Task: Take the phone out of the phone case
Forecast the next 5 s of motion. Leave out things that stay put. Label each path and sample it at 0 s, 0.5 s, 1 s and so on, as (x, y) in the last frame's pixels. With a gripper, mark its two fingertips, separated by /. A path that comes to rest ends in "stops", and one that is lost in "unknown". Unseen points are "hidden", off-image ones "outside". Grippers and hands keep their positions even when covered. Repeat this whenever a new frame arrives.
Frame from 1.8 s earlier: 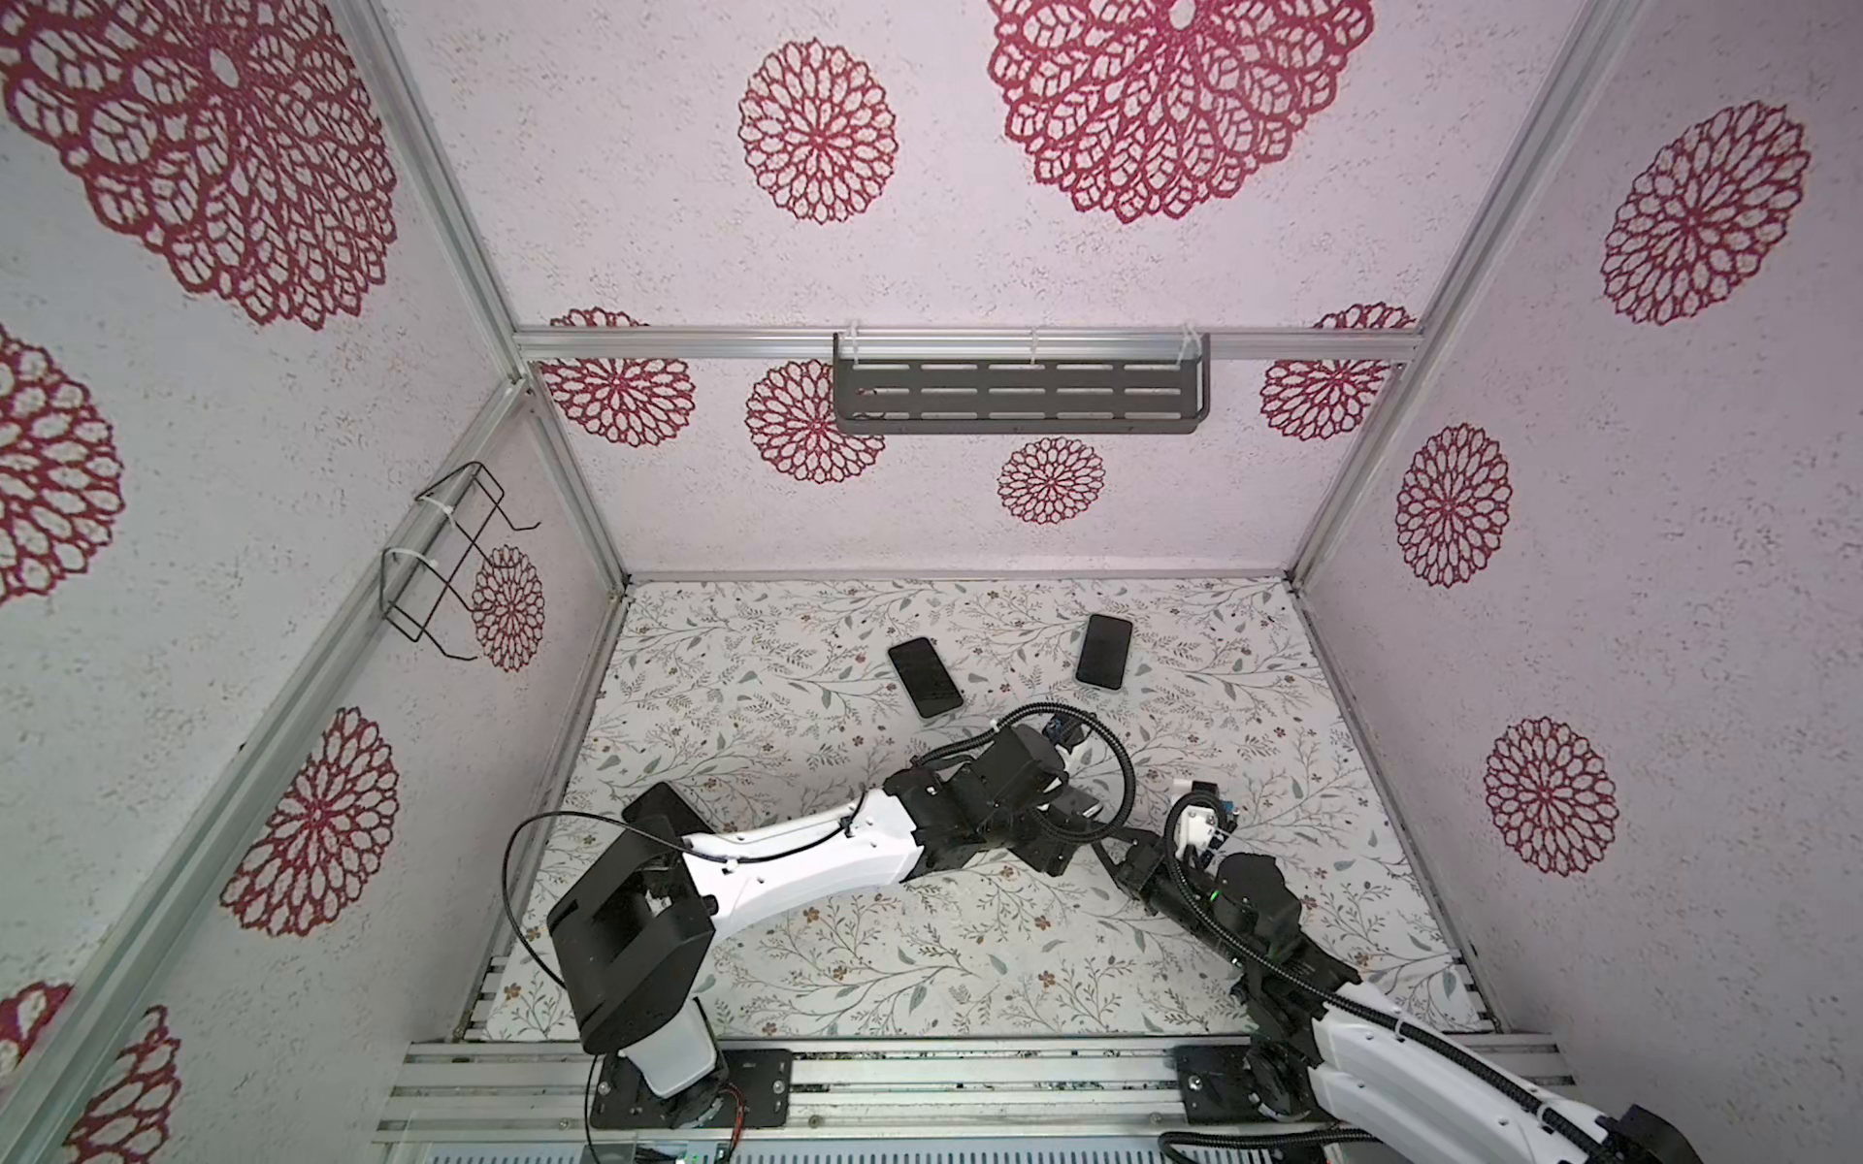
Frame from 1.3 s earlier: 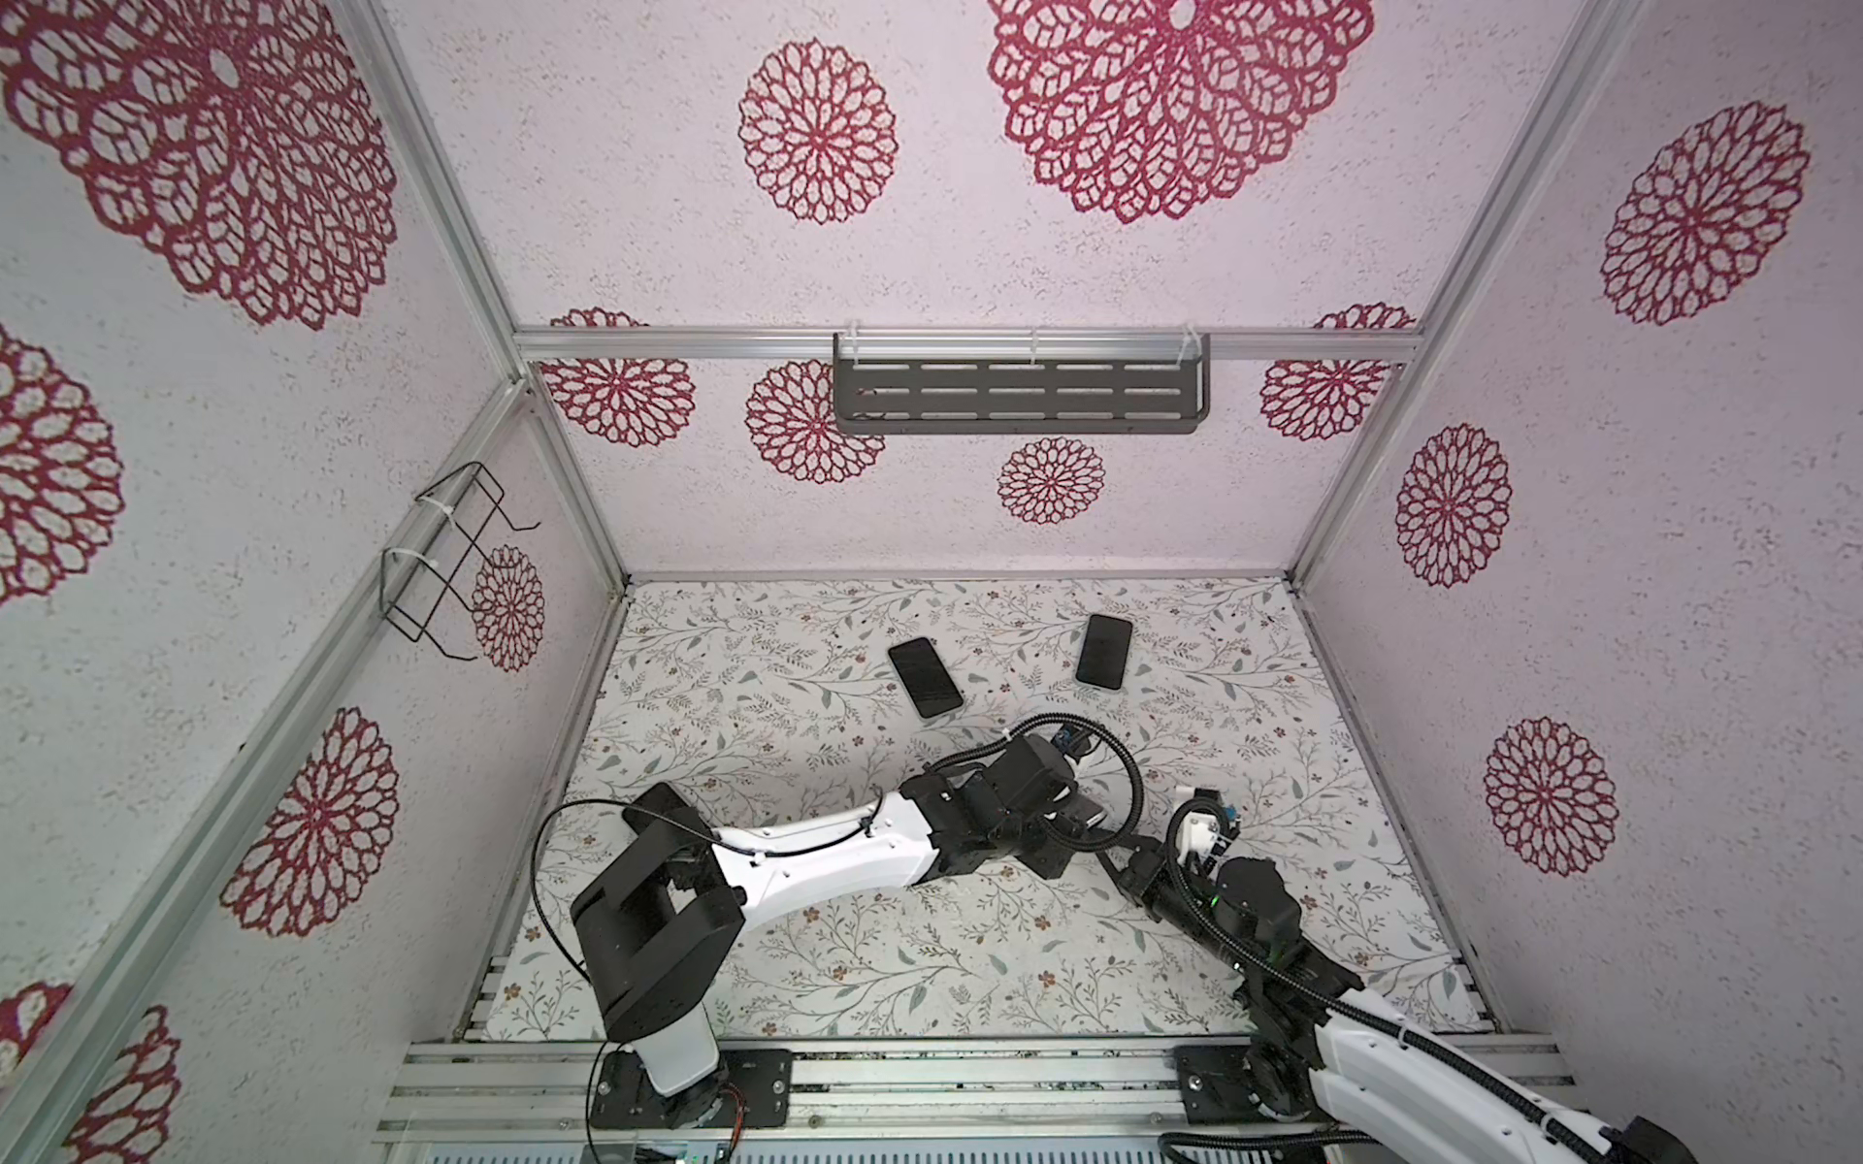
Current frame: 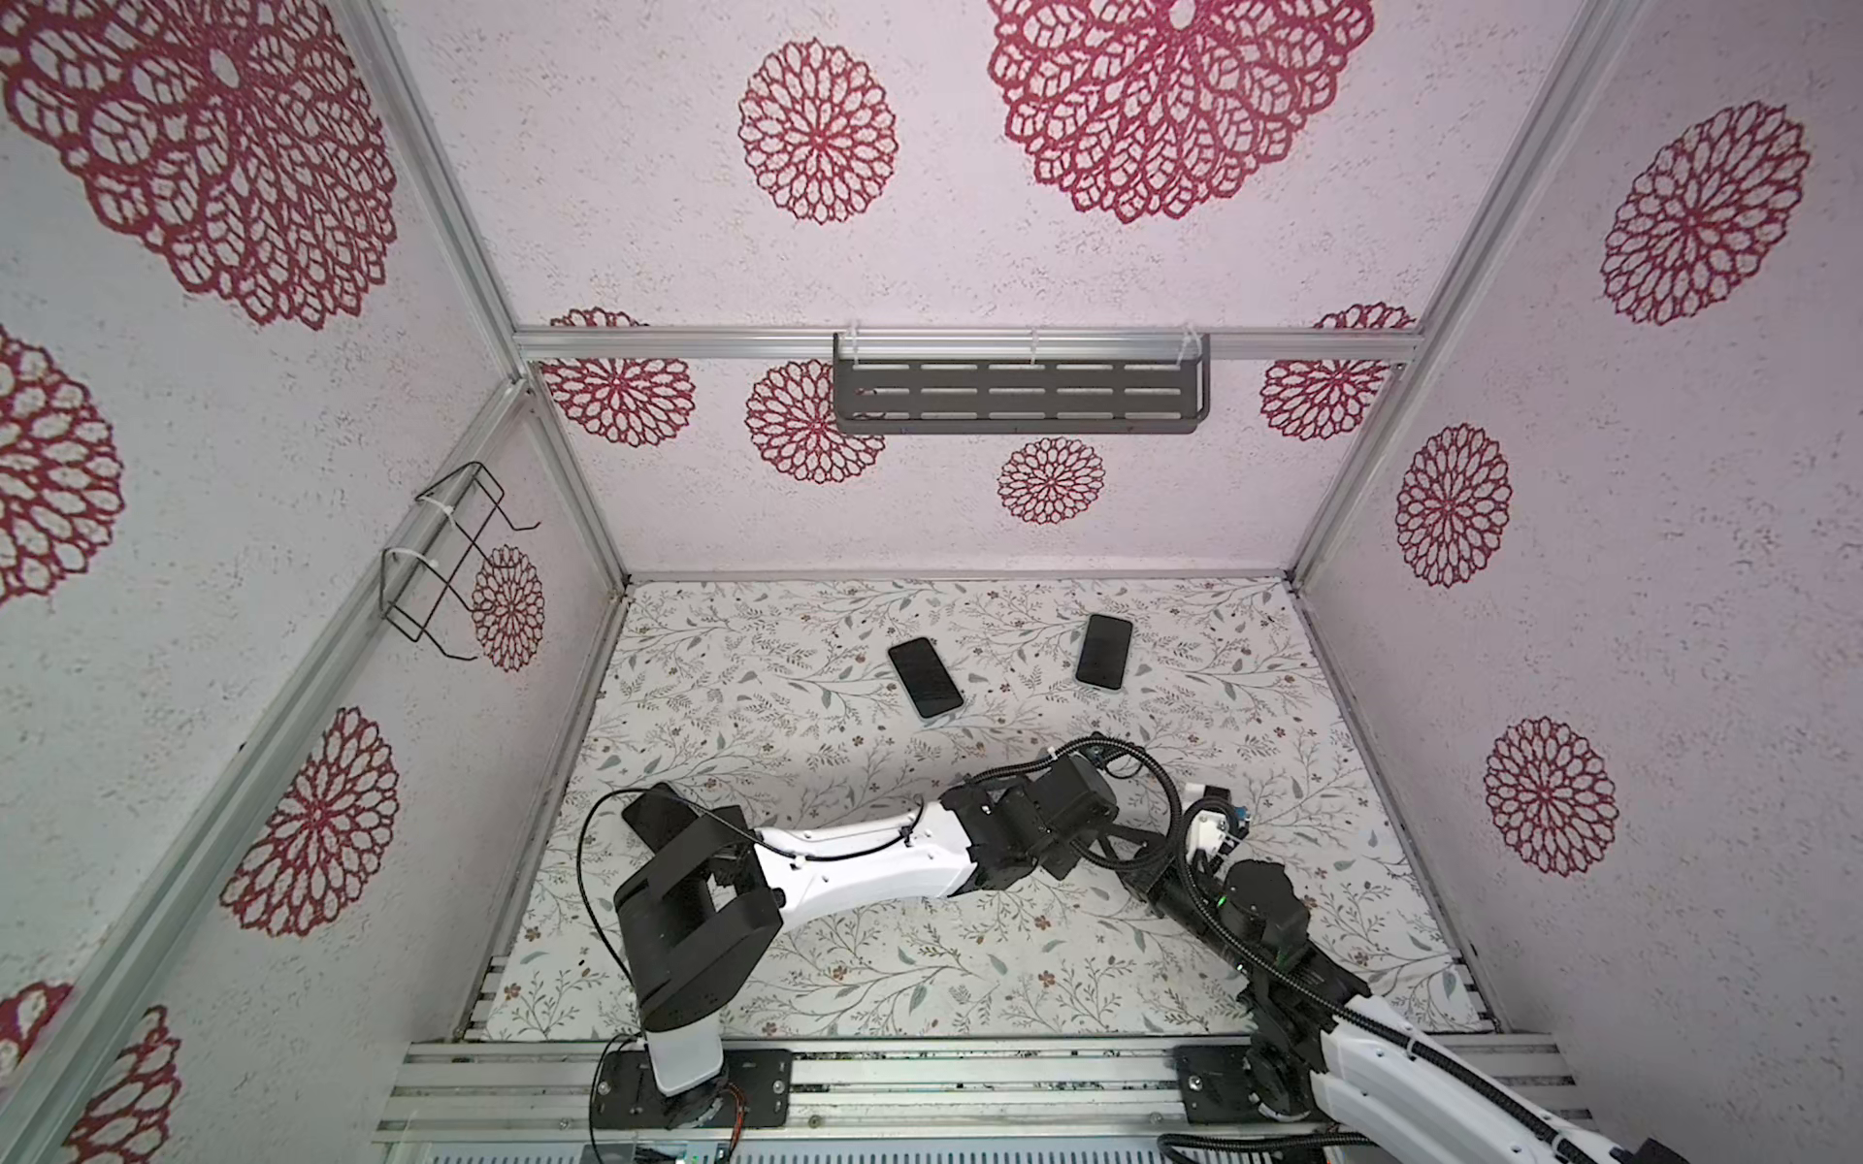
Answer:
robot's left gripper: (1058, 807)/(1065, 813) (1019, 802)/(1025, 808) (977, 835)/(981, 841) (996, 863)/(998, 870) (990, 883)/(992, 899) (984, 894)/(985, 926) (979, 860)/(994, 928) (926, 814)/(979, 877) (858, 777)/(935, 803) (829, 784)/(909, 799) (791, 804)/(874, 814)
robot's right gripper: (1094, 828)/(1095, 829) (1096, 850)/(1097, 852) (1107, 855)/(1108, 856) (1108, 860)/(1109, 861) (1104, 863)/(1105, 864) (1098, 867)/(1099, 869) (1091, 875)/(1093, 878) (1072, 888)/(1092, 910) (1089, 880)/(1127, 896) (1089, 846)/(1127, 846) (1078, 842)/(1102, 841)

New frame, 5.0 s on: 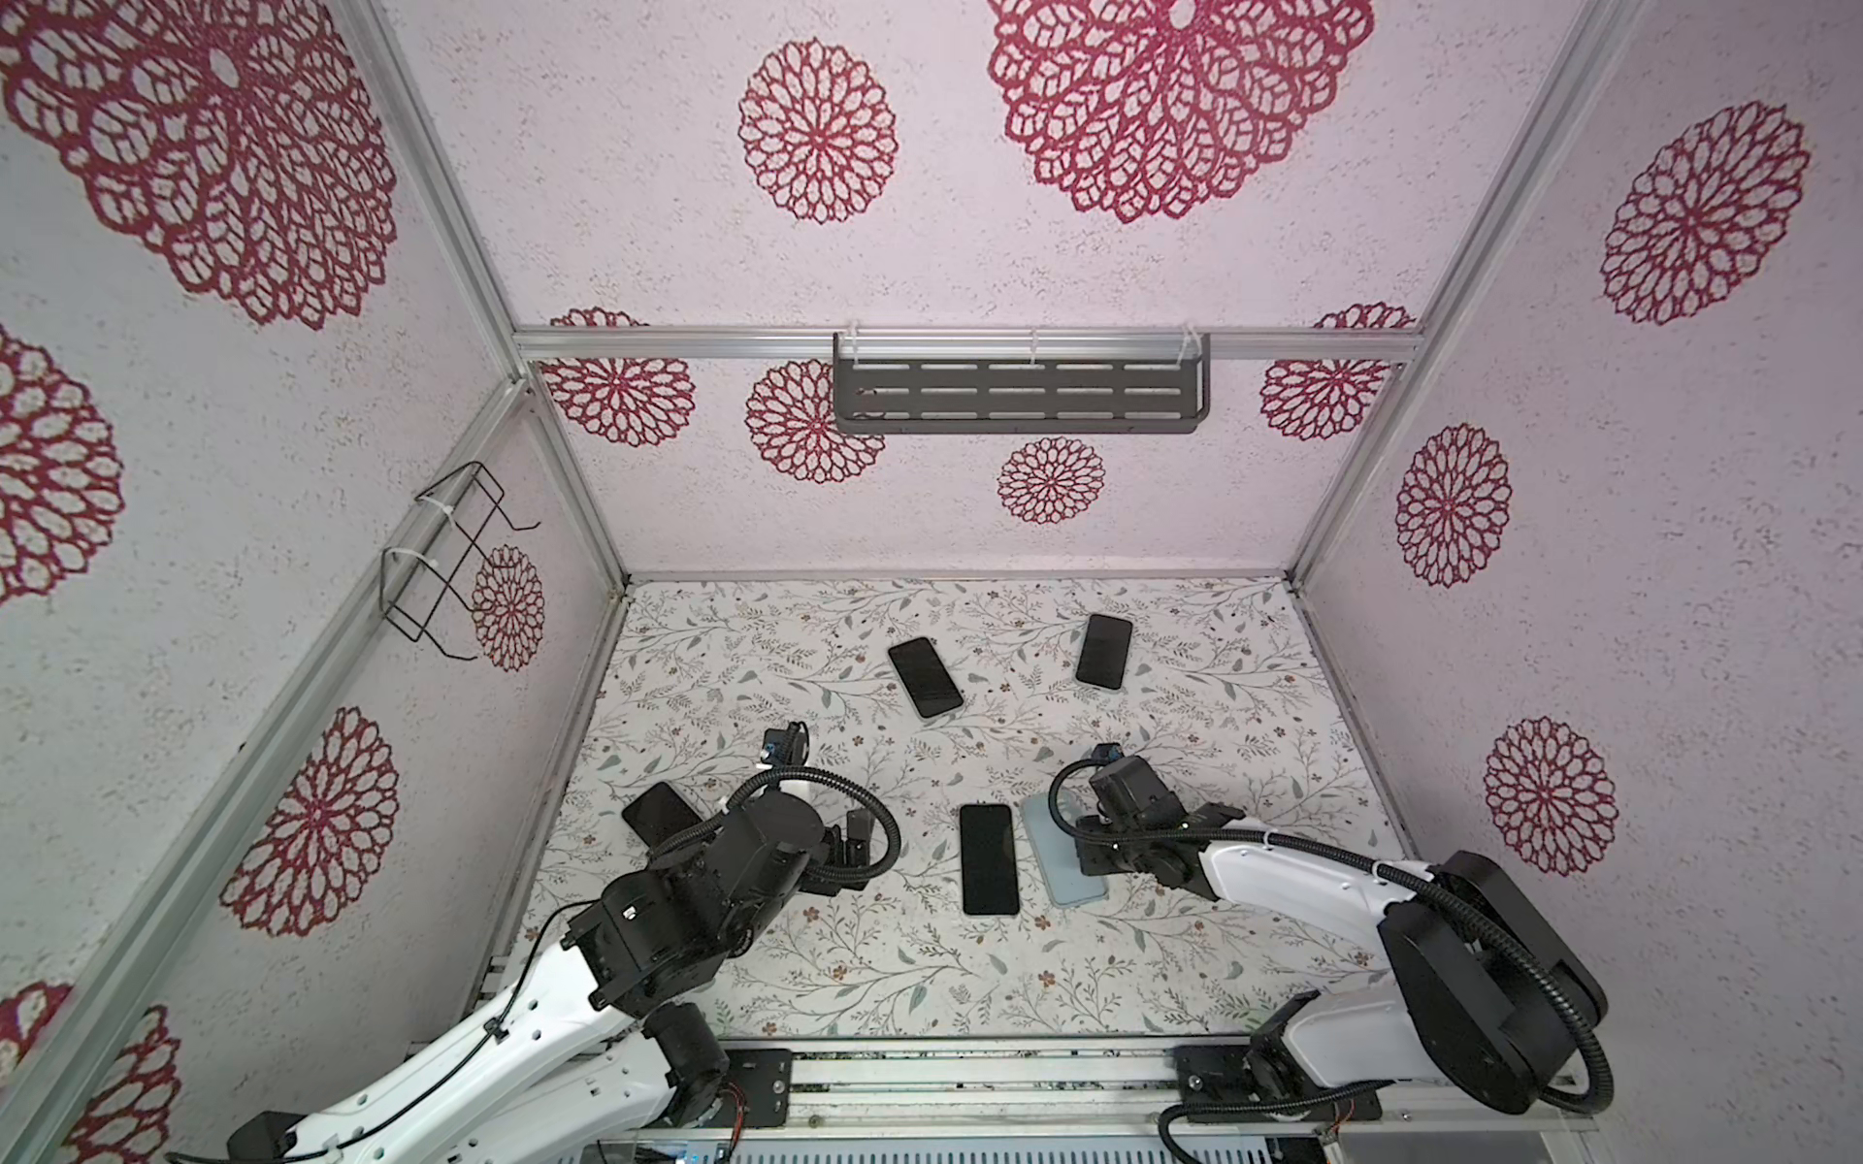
black phone: (987, 858) (983, 858) (950, 864) (925, 869) (920, 869) (920, 867) (884, 873) (868, 876) (858, 876) stops
light blue phone case: (1059, 847) (1042, 849) (1005, 857) (959, 867) (958, 868) (981, 865) (944, 871) (931, 863) (920, 866) stops
robot's left gripper: (790, 805)/(872, 815) (775, 810)/(859, 819) (769, 810)/(852, 819) (767, 810)/(851, 817) (771, 810)/(854, 815) (781, 810)/(863, 817) (781, 808)/(863, 814) (777, 808)/(859, 813) (784, 808)/(865, 812) (788, 808)/(868, 811) (802, 779)/(883, 772)
robot's right gripper: (1078, 842)/(1101, 840) (1070, 847)/(1077, 847) (1034, 861)/(1038, 861) (976, 876)/(978, 876) (1011, 861)/(1013, 861) (1011, 863)/(1012, 863) (965, 873)/(969, 874) (964, 864)/(968, 864) (945, 865)/(953, 865) (924, 869)/(953, 870) (958, 828)/(1030, 820)

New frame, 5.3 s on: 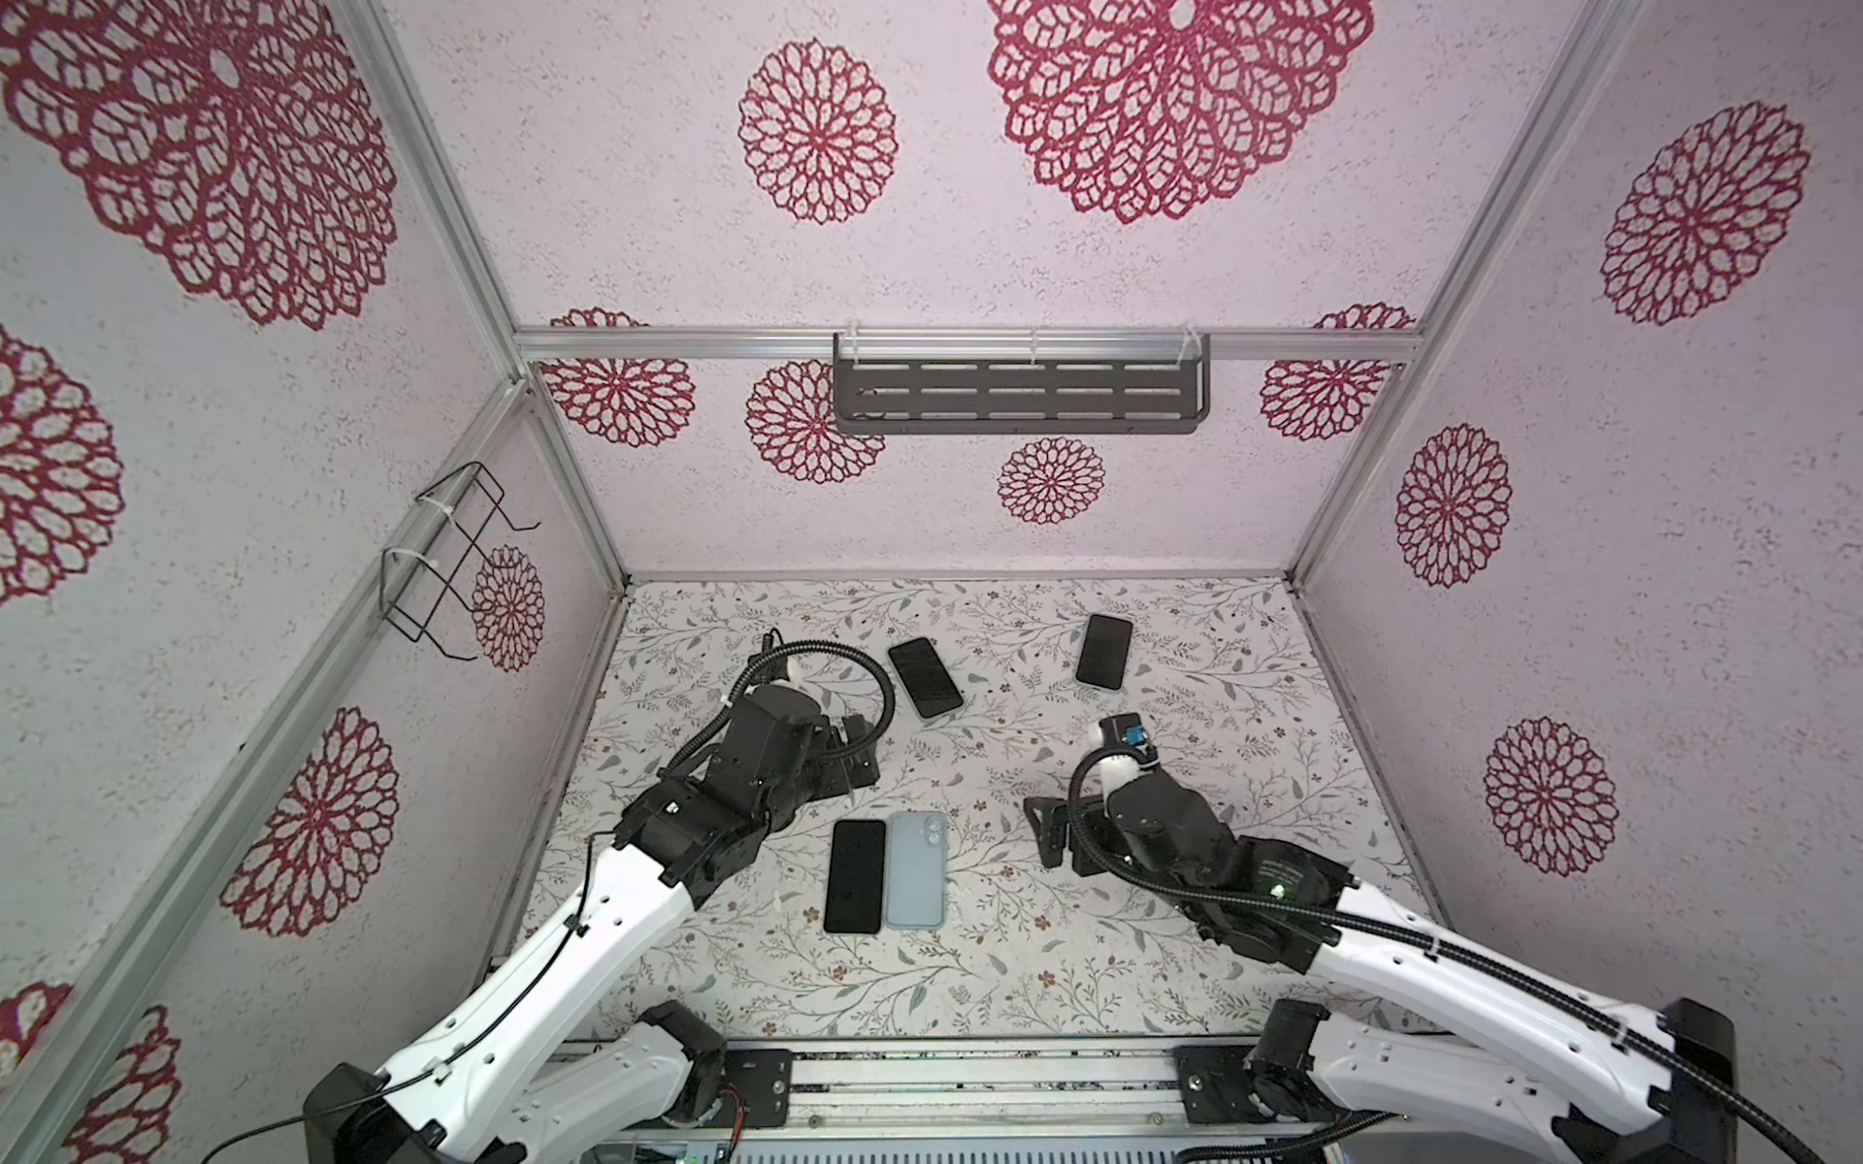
black phone in pale case: (926, 675) (926, 675) (926, 675) (926, 675) (925, 676) (923, 680) (932, 693) (961, 715) (970, 746) (967, 760) (967, 761)
robot's left gripper: (798, 750)/(873, 731) (794, 709)/(868, 694) (786, 709)/(860, 696) (791, 710)/(864, 697) (799, 705)/(871, 693) (810, 693)/(882, 680) (814, 703)/(881, 683) (841, 716)/(897, 688) (887, 729)/(931, 693) (902, 733)/(944, 694) (855, 706)/(905, 670)
robot's right gripper: (1030, 804)/(1104, 790) (1030, 779)/(1099, 760) (937, 713)/(994, 687) (906, 702)/(957, 674) (907, 700)/(956, 674) (915, 702)/(958, 677) (922, 709)/(962, 686) (952, 739)/(994, 719) (969, 749)/(1010, 737) (962, 754)/(1013, 739) (934, 778)/(993, 752)

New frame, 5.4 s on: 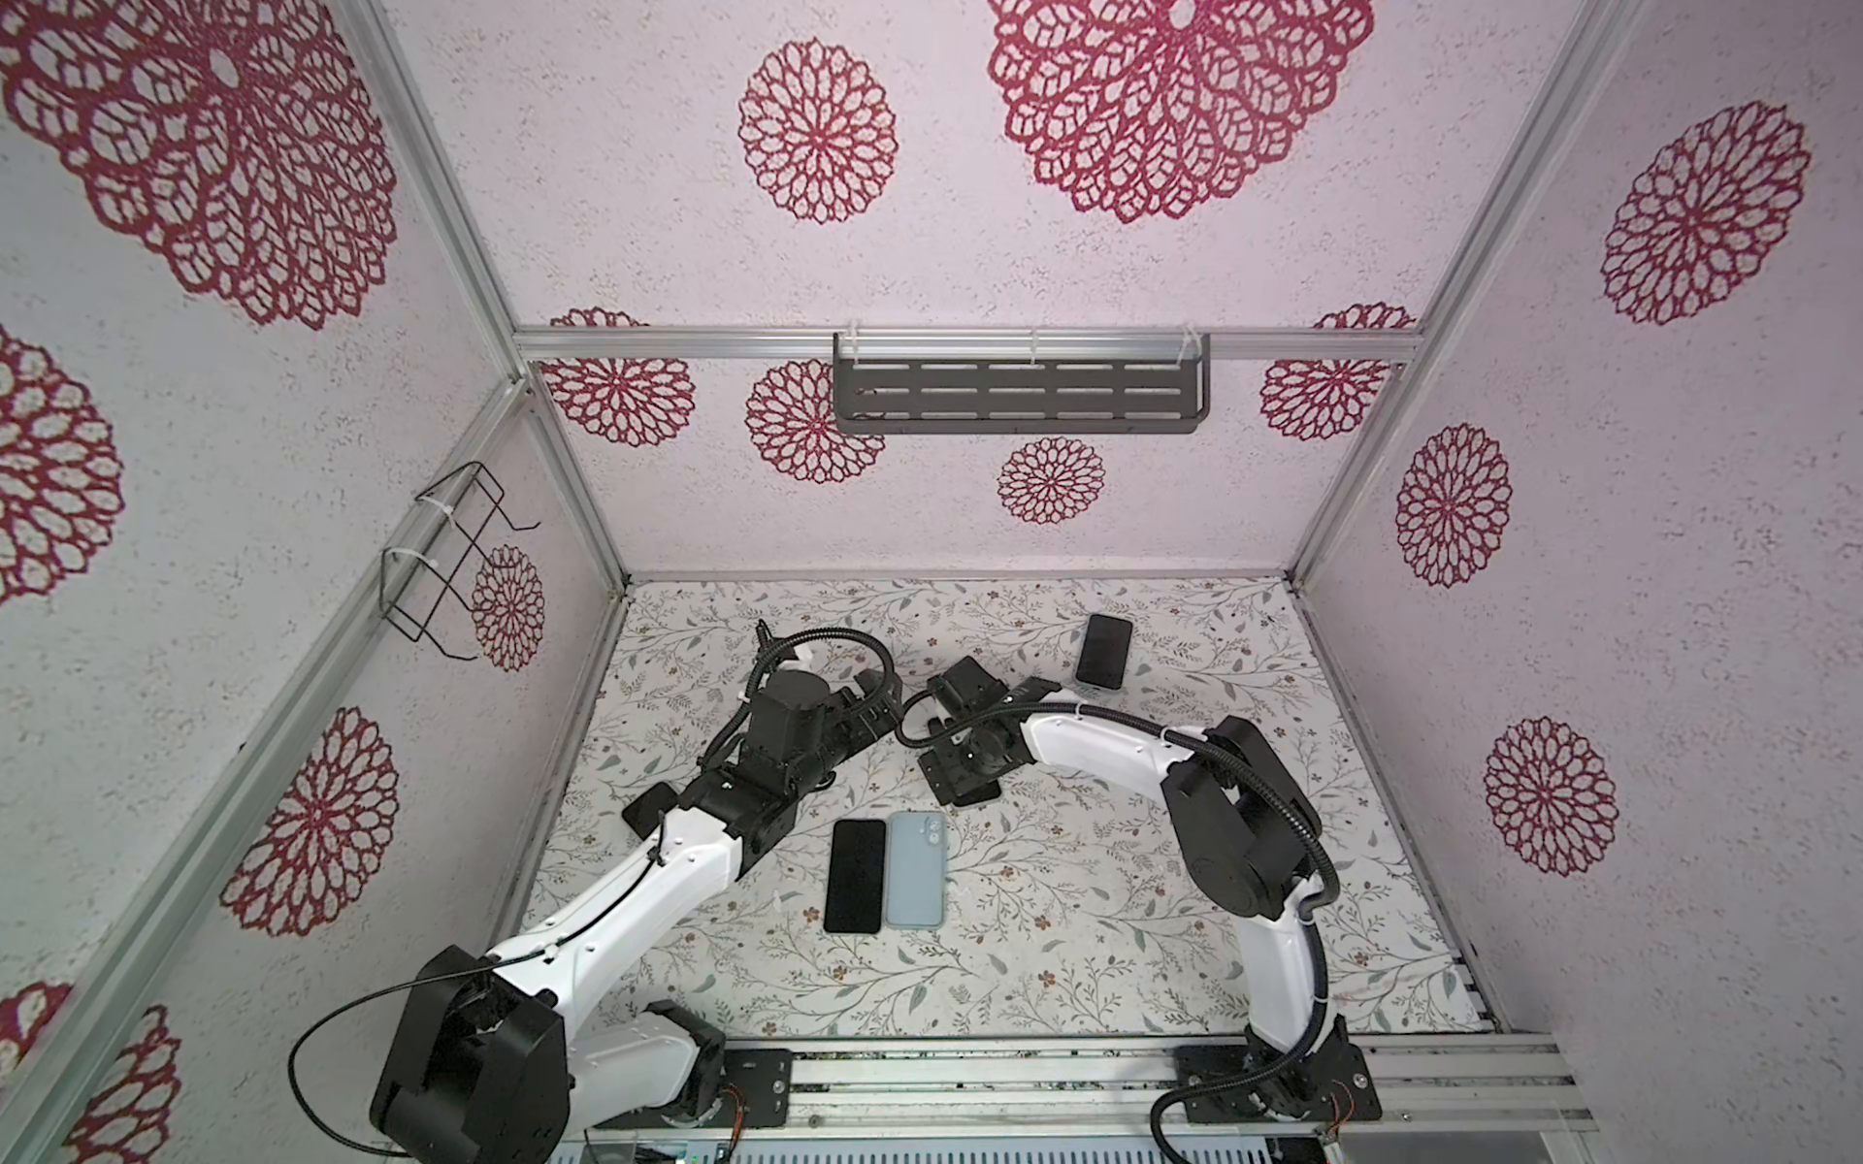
robot's left gripper: (845, 716)/(898, 681) (844, 723)/(898, 688) (853, 725)/(904, 690) (865, 727)/(915, 691) (868, 727)/(917, 692) (890, 743)/(937, 708) (928, 748)/(968, 709) (941, 753)/(974, 709) (905, 758)/(936, 712) (927, 775)/(956, 728) (960, 759)/(968, 745)
robot's right gripper: (935, 783)/(991, 756) (944, 788)/(995, 759) (950, 781)/(984, 762) (956, 781)/(1005, 756) (960, 782)/(1009, 759) stops

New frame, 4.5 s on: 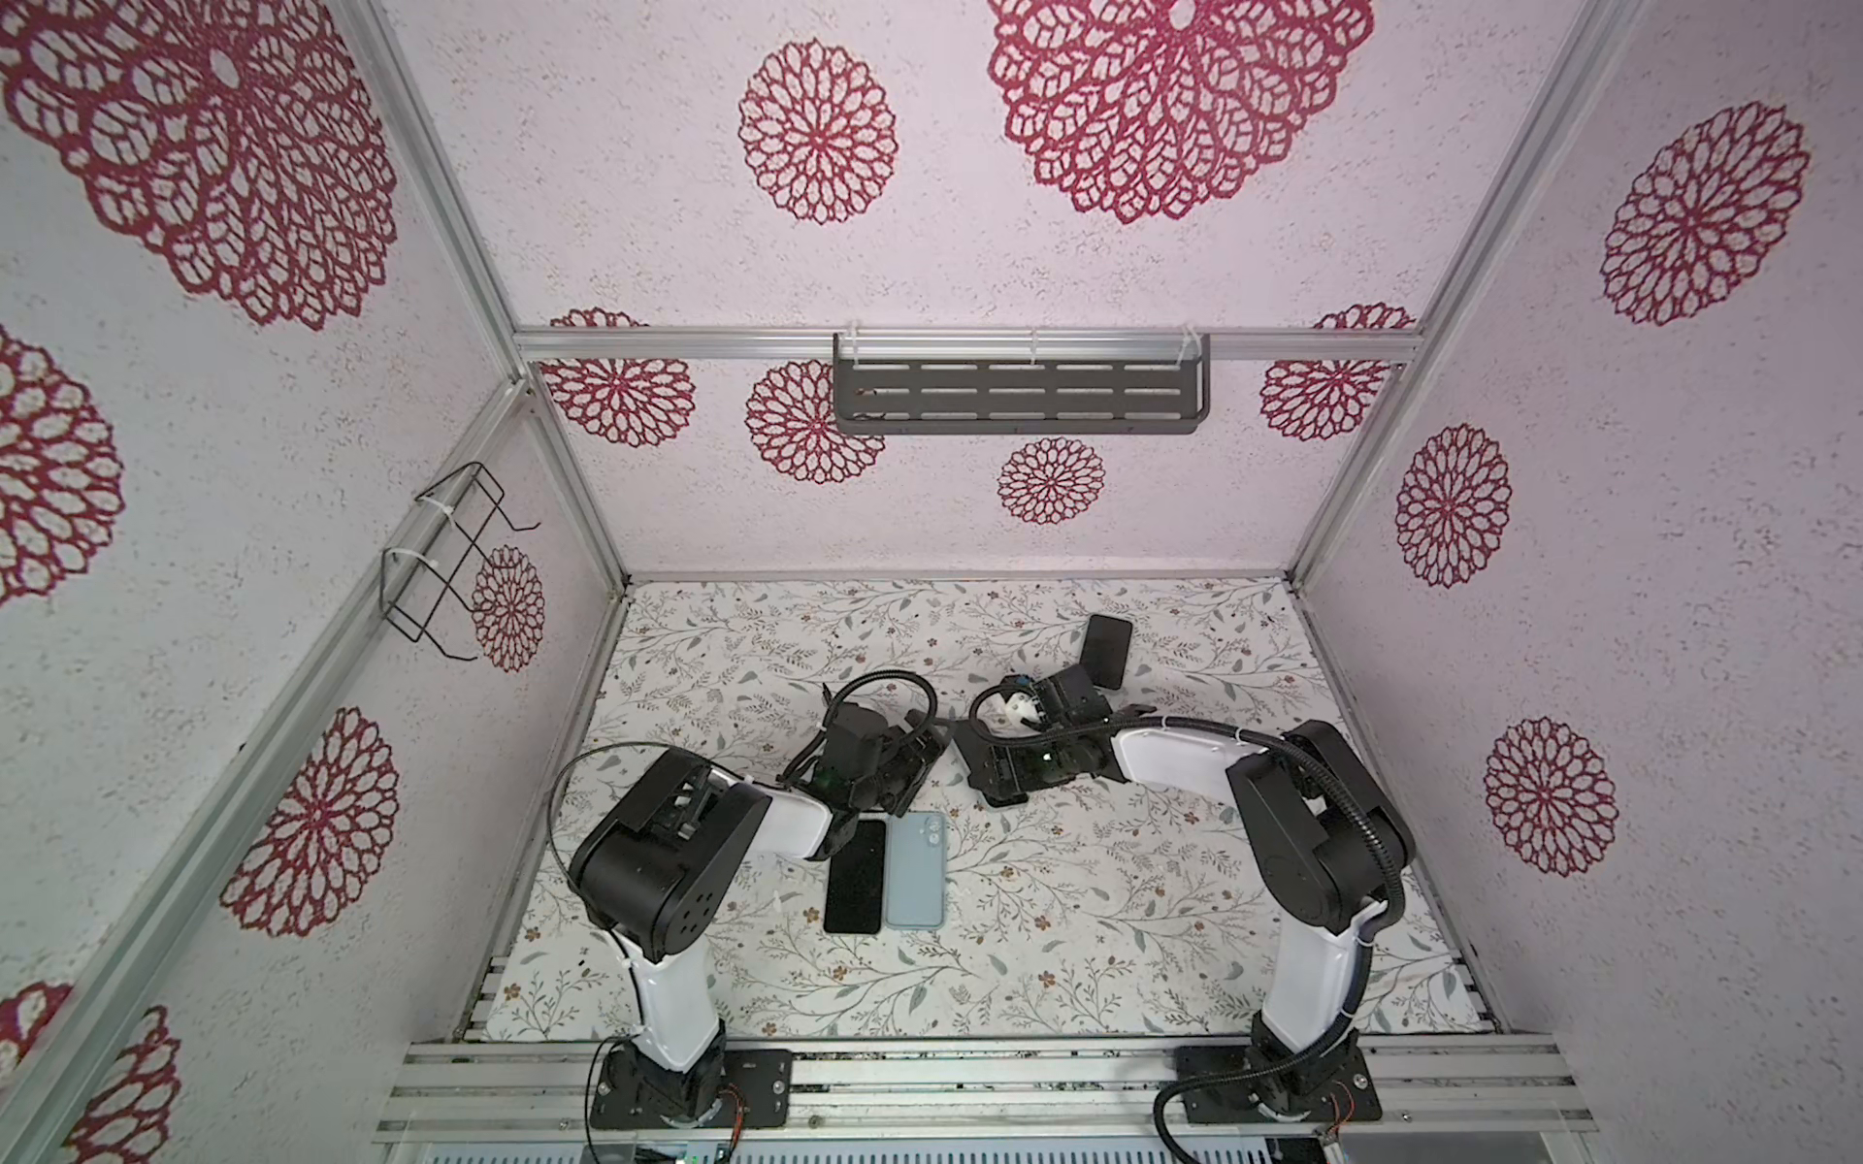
black phone in pale case: (987, 760) (987, 760) (990, 735) (994, 710) (990, 690) (991, 701) (994, 702) (997, 704) (993, 711) (983, 722) (979, 738)
robot's left gripper: (927, 775)/(955, 728) (960, 759)/(968, 745) (974, 753)/(977, 747) (946, 682)/(949, 678) (957, 686)/(959, 683) (957, 701)/(957, 698) (962, 700)/(962, 697) (964, 698)/(964, 695) (965, 691)/(966, 687) (932, 644)/(935, 641) (969, 719)/(974, 724)
robot's right gripper: (974, 779)/(1012, 772) (972, 781)/(1010, 774) (986, 786)/(1023, 781) (1037, 769)/(1060, 767) (1030, 774)/(1030, 766) (1023, 768)/(1020, 764) (1022, 771)/(1021, 770) (1021, 770)/(1021, 769) (1030, 771)/(1031, 769) (1057, 816)/(1099, 776) (1017, 849)/(1041, 800)

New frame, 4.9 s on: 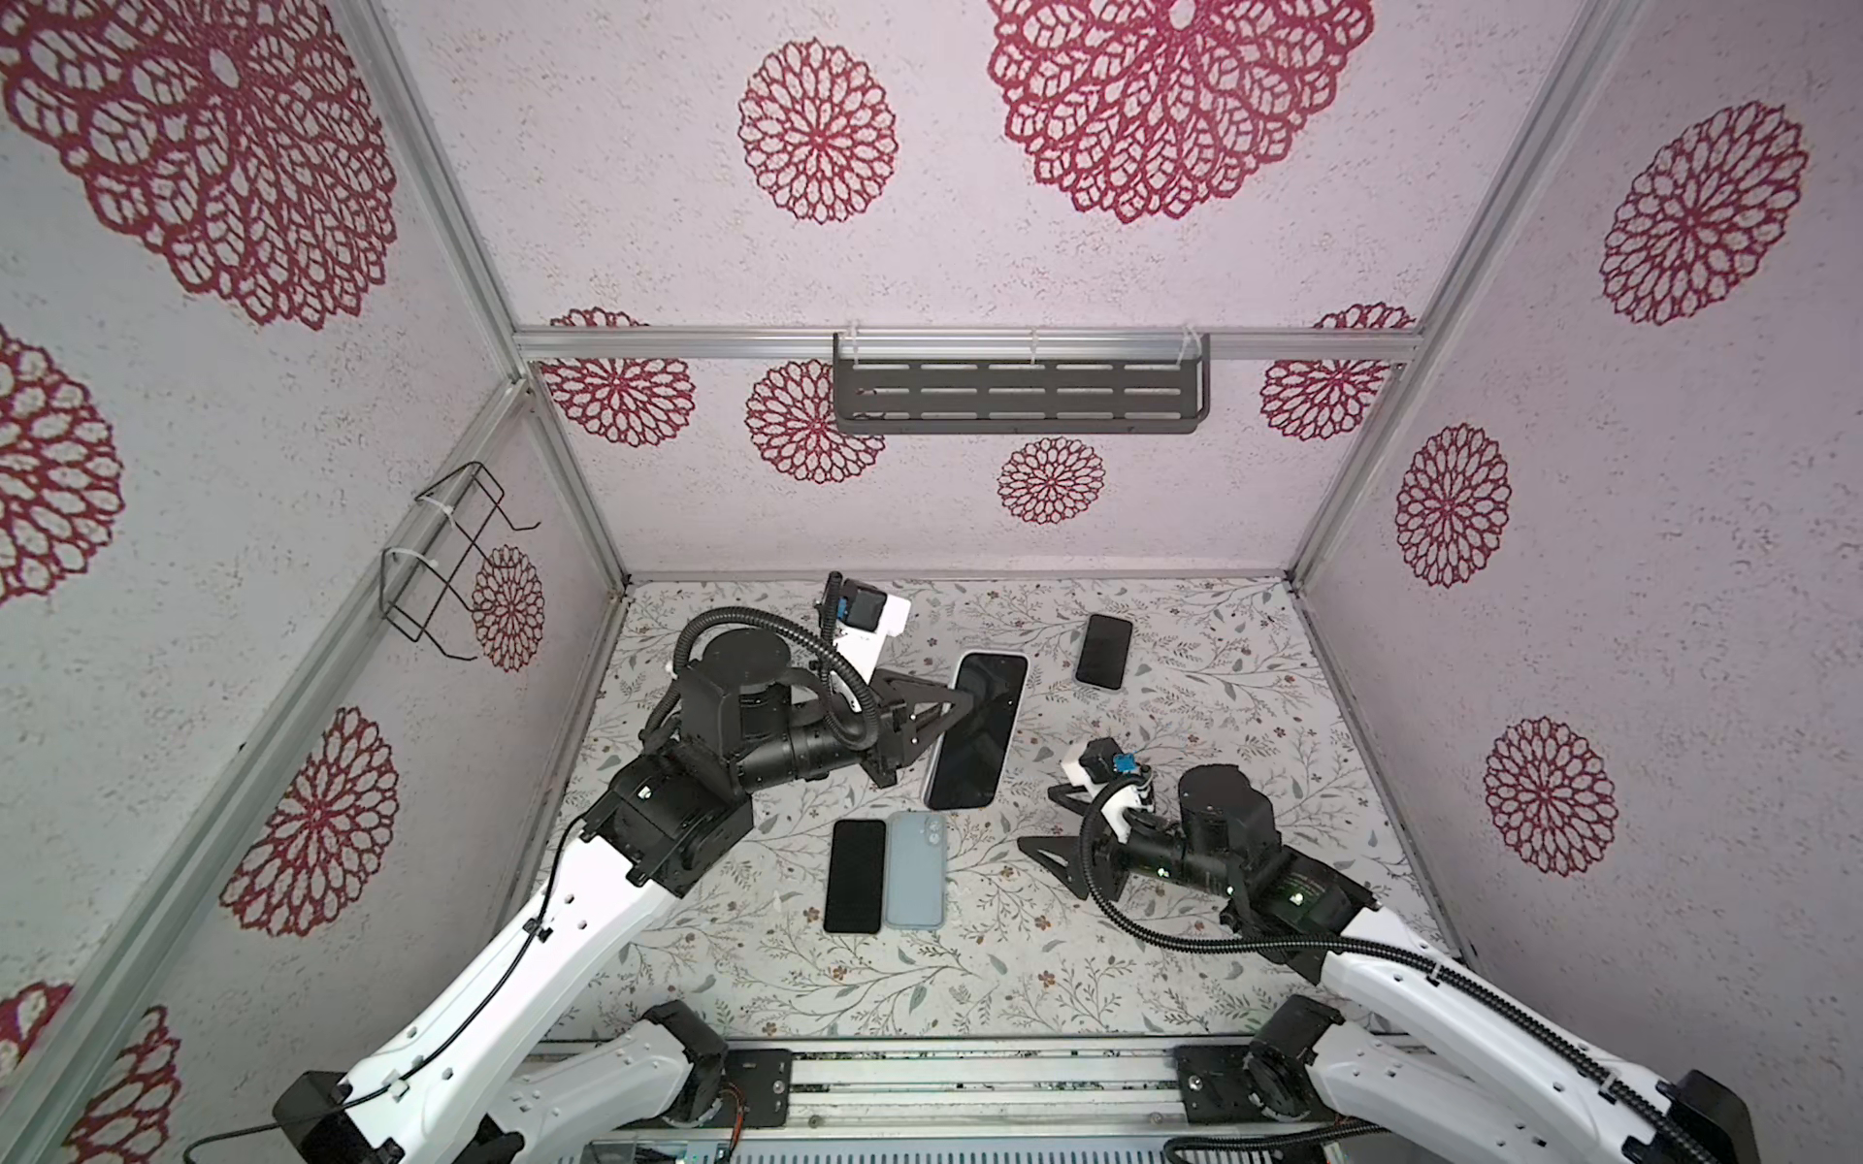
black phone in pale case: (975, 730) (995, 767) (1001, 774) (1004, 769) (1004, 766) (1007, 768) (1010, 768) (1017, 759) (1020, 738) (1021, 714) (1023, 702)
robot's left gripper: (964, 697)/(970, 701) (987, 745)/(991, 751) (990, 739)/(993, 746) (992, 737)/(996, 743) (994, 732)/(997, 738) (997, 734)/(1000, 741) (999, 736)/(1001, 742) (1009, 724)/(1011, 730) (1008, 692)/(1012, 692) (994, 677)/(996, 674) (995, 666)/(996, 663)
robot's right gripper: (1019, 845)/(1047, 796) (1011, 855)/(1021, 807) (1010, 859)/(1013, 824) (1006, 851)/(1007, 830) (1002, 853)/(1003, 829) (1001, 849)/(1002, 832) (1002, 850)/(1002, 837) (1004, 843)/(1005, 830) (1025, 796)/(1025, 793) (1057, 810)/(1073, 781) (1060, 797)/(1070, 773)

